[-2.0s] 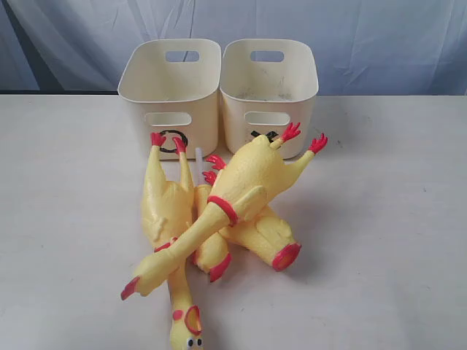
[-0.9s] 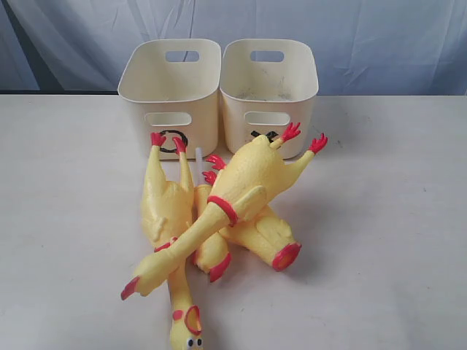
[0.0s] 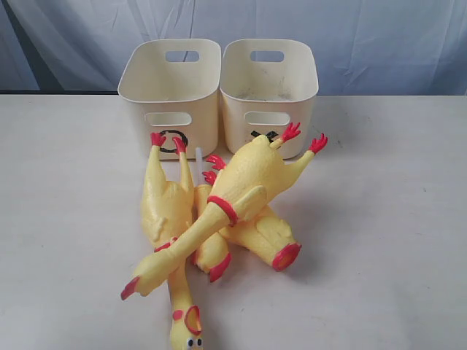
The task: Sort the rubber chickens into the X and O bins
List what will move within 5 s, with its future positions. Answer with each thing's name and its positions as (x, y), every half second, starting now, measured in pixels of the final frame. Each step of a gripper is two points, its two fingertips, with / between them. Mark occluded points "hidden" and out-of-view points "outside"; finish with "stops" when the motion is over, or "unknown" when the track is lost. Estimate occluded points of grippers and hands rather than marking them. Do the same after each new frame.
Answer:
robot's left gripper: outside outside outside outside outside outside (58, 156)/(58, 156) (110, 199)/(110, 199) (138, 217)/(138, 217) (146, 239)/(146, 239) (175, 222)/(192, 240)

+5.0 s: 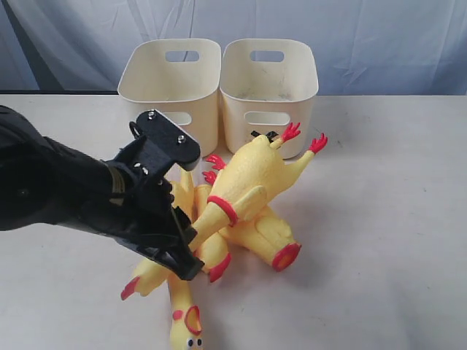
yellow rubber chicken with plain collar: (233, 197) (233, 197) (233, 197) (229, 197) (212, 128) (155, 61) (124, 50) (127, 55) (130, 59) (128, 62) (132, 67)
headless rubber chicken body: (254, 225) (254, 225) (254, 225) (253, 226) (266, 219) (277, 213) stops
robot's left gripper: (175, 222)/(192, 240) (178, 224)/(202, 250) (178, 235)/(200, 261) (184, 248)/(194, 260) (159, 220)/(169, 231) (95, 81)/(108, 90) (77, 86)/(86, 96) (84, 76)/(92, 87) (77, 71)/(84, 81) (80, 68)/(90, 84) (93, 74)/(104, 89)

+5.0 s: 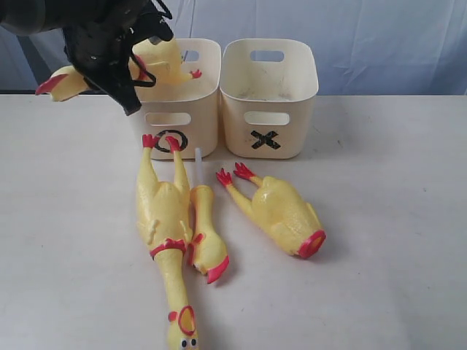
yellow rubber chicken with plain collar: (132, 67) (138, 77) (141, 95) (146, 99) stops
robot's left gripper: (93, 74)/(104, 89) (99, 69)/(115, 92) (108, 65)/(125, 87) (118, 47)/(147, 81) (163, 20)/(181, 34) (206, 74)/(206, 74) (182, 114)/(182, 114) (167, 213)/(167, 214) (156, 303)/(157, 303) (142, 296)/(194, 304) (154, 298)/(207, 299)

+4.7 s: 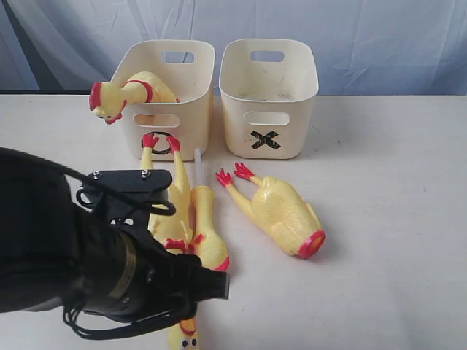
yellow rubber chicken with bow tie: (168, 234) (168, 234) (168, 234) (168, 234) (175, 233) (174, 234) (176, 229) (178, 221) (208, 133) (194, 83) (191, 70)
rubber chicken head with white tube: (207, 233) (207, 233) (207, 233) (207, 233) (218, 229) stops
robot's left gripper: (142, 295)/(197, 298) (154, 301)/(205, 300) (157, 306)/(206, 302) (163, 302)/(211, 299) (170, 305)/(193, 303) (155, 311)/(170, 312) (124, 307)/(138, 310) (142, 284)/(156, 289) (185, 202)/(197, 202) (192, 124)/(201, 117) (193, 112)/(199, 104)

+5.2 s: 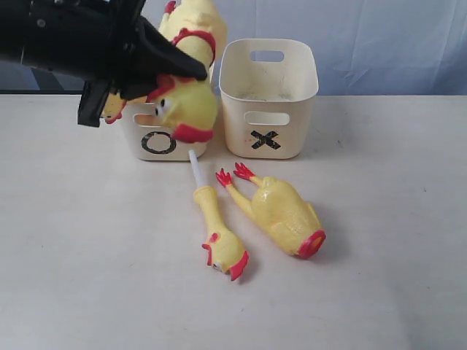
yellow rubber chicken with bow tie: (190, 64) (192, 40) (193, 24) (191, 41) (188, 47) (185, 50) (183, 50) (182, 51) (182, 52) (184, 54) (185, 59)
robot's left gripper: (200, 81)/(205, 71) (206, 32)/(210, 22) (207, 17)/(210, 6) (205, 37)/(207, 27) (197, 38)/(198, 29) (201, 44)/(202, 35) (199, 43)/(200, 34) (197, 49)/(200, 26) (196, 49)/(199, 25) stops

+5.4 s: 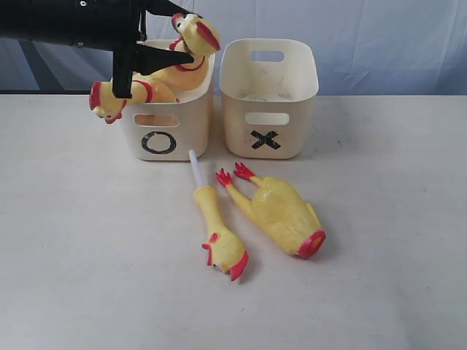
yellow rubber chicken with bow tie: (187, 62) (188, 74) (179, 80) (174, 85) stops
robot's left gripper: (193, 58)/(200, 19) (189, 56)/(197, 12) (165, 24)/outside outside outside outside outside outside outside outside outside

